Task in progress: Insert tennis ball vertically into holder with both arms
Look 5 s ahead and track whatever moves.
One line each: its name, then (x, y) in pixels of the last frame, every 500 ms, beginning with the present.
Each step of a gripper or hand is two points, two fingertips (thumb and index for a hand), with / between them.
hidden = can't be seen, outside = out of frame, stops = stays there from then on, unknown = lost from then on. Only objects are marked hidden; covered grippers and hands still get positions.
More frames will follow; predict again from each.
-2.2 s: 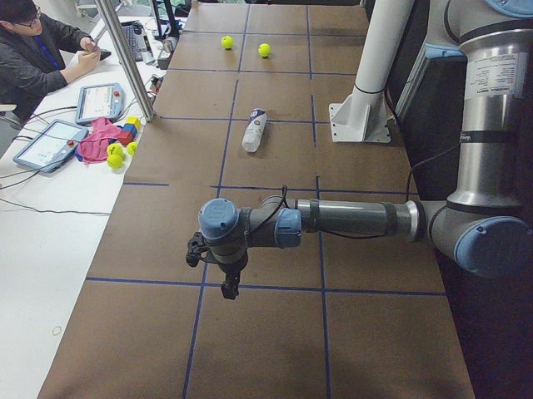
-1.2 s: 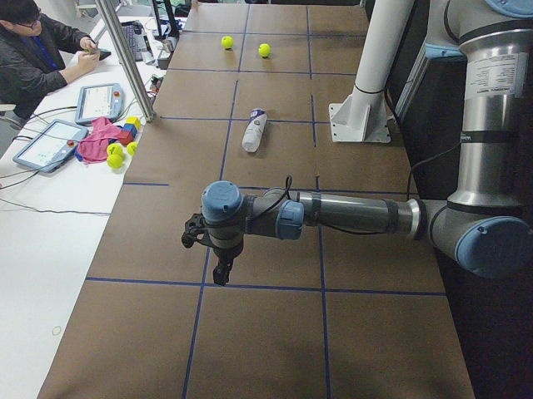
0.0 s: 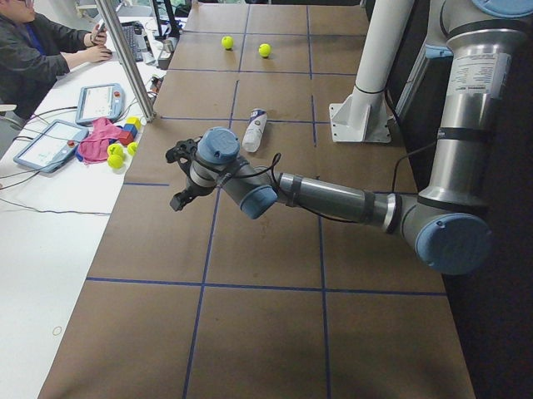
hand on the left: (104, 48)/(112, 52) (107, 56)/(116, 61) (109, 64)/(119, 70) (102, 60)/(111, 62) (96, 55)/(104, 55) stops
hand on the right: (97, 32)/(105, 33) (98, 40)/(104, 44) (99, 49)/(104, 55) stops
robot's left gripper: (180, 208)/(204, 192) (190, 144)/(214, 135) (221, 98)/(243, 92) (237, 83)/(259, 79) (250, 92)/(270, 91) (254, 98)/(273, 98) (249, 104)/(268, 105) (248, 109)/(266, 111) (252, 113)/(270, 115) (251, 116)/(269, 119) (252, 120)/(270, 122)

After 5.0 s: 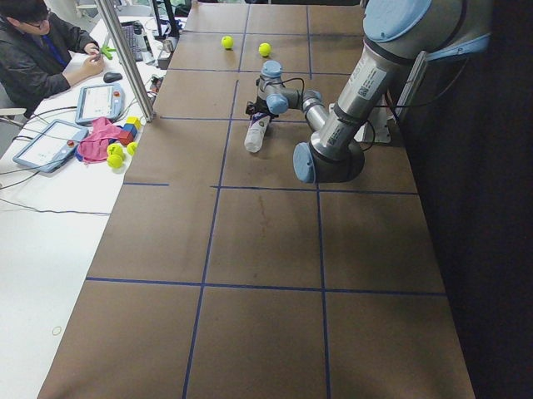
clear tennis ball can: (257, 131) (259, 131) (257, 117) (258, 101) (266, 79) (265, 75) (262, 75) (260, 83) (257, 91) (259, 94) (259, 97)
robot's left gripper: (252, 120)/(270, 122) (253, 121)/(269, 123) (249, 114)/(263, 118) (253, 85)/(266, 88) (258, 58)/(272, 56) (262, 42)/(276, 38) (253, 60)/(267, 56) (246, 76)/(259, 72) (247, 78)/(261, 74) (252, 79)/(265, 75) (251, 82)/(265, 77)

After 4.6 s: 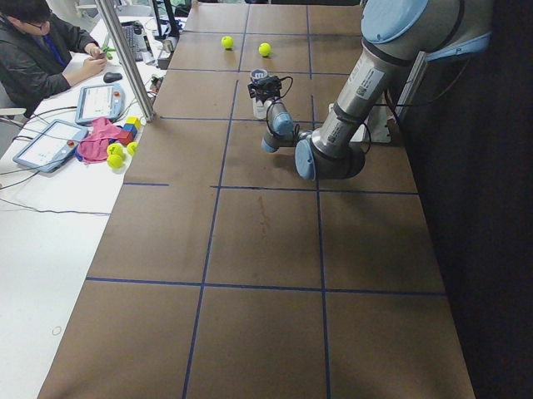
robot's left gripper: (252, 79)/(266, 75) (251, 83)/(265, 78) (248, 87)/(264, 82) (247, 90)/(264, 84) stops
robot's right gripper: (259, 2)/outside (259, 2)/outside (259, 2)/outside (259, 2)/outside (259, 2)/outside (259, 1)/outside (263, 5)/outside (262, 25)/(259, 18) (262, 39)/(257, 31) (264, 45)/(259, 38) (267, 50)/(261, 43)

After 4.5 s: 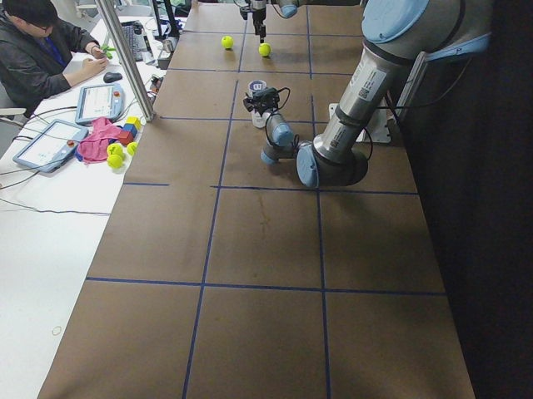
yellow tennis ball: (264, 50) (264, 50) (264, 50) (264, 50) (260, 44) (256, 37) (254, 32) (257, 39) (256, 49) (254, 58) (252, 67)
robot's right gripper: (264, 45)/(259, 38) (266, 50)/(261, 42) (269, 54)/(263, 47) (269, 55)/(264, 48) (266, 54)/(261, 49) (258, 43)/(254, 38) (257, 37)/(255, 32) (260, 44)/(260, 39) (260, 59)/(260, 53) (258, 68)/(259, 61) (254, 74)/(255, 67)

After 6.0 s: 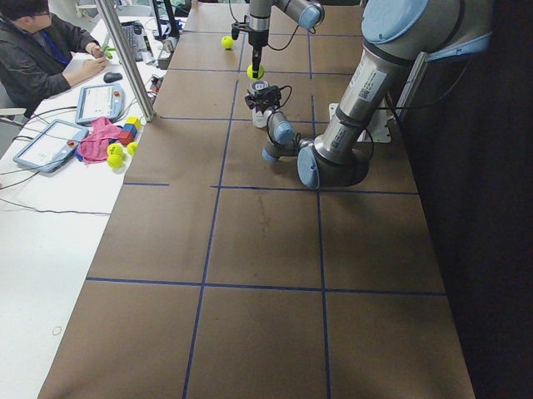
yellow tennis ball: (255, 72) (262, 117) stops
robot's right gripper: (257, 79)/(258, 71) (258, 79)/(259, 69) (258, 76)/(258, 66) (248, 53)/(247, 44) (238, 28)/(234, 19) (232, 17)/(226, 8) (231, 22)/(226, 14) stops

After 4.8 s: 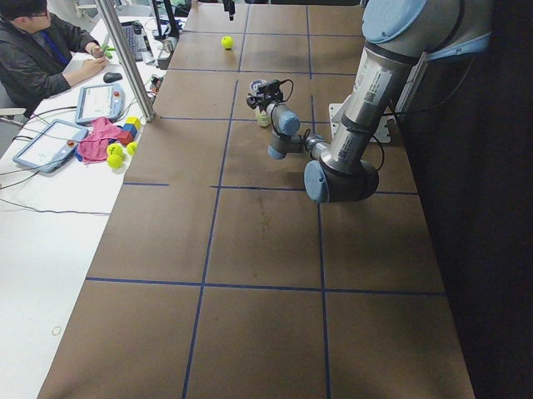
robot's right gripper: (234, 23)/(229, 15) (236, 26)/(231, 19) (234, 33)/(228, 26) (233, 38)/(227, 31) (234, 43)/(228, 35) (235, 48)/(229, 39) (235, 49)/(229, 41) (231, 48)/(227, 42) (228, 43)/(225, 38) (237, 45)/(235, 40) (243, 55)/(243, 50)

